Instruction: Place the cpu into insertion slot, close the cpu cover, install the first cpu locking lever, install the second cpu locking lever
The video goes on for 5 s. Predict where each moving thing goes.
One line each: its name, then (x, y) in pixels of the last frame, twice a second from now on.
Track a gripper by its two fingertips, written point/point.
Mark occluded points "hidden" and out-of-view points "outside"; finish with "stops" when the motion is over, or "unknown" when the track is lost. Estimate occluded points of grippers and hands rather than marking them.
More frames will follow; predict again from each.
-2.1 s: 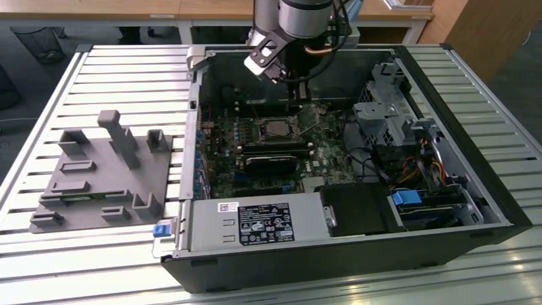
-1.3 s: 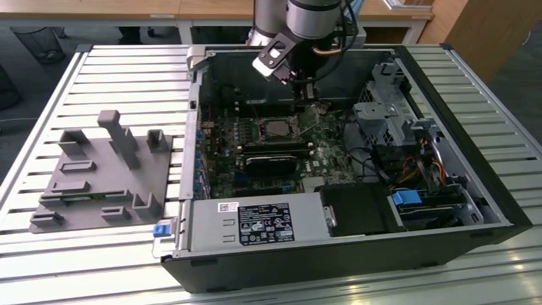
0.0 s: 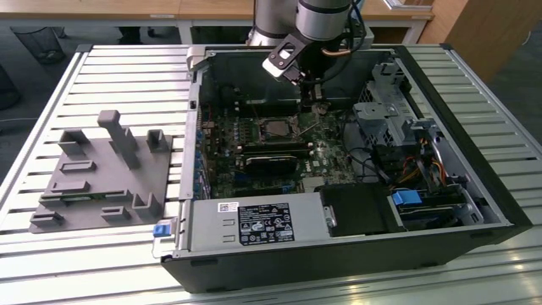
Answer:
gripper: (309, 126)/(309, 125) (312, 126)/(311, 125) (314, 125)/(314, 125) (316, 124)/(315, 123) (318, 123)/(318, 122) (321, 123)/(320, 122) (321, 123)/(321, 122) (322, 123)/(322, 123) (323, 123)/(323, 123) stops

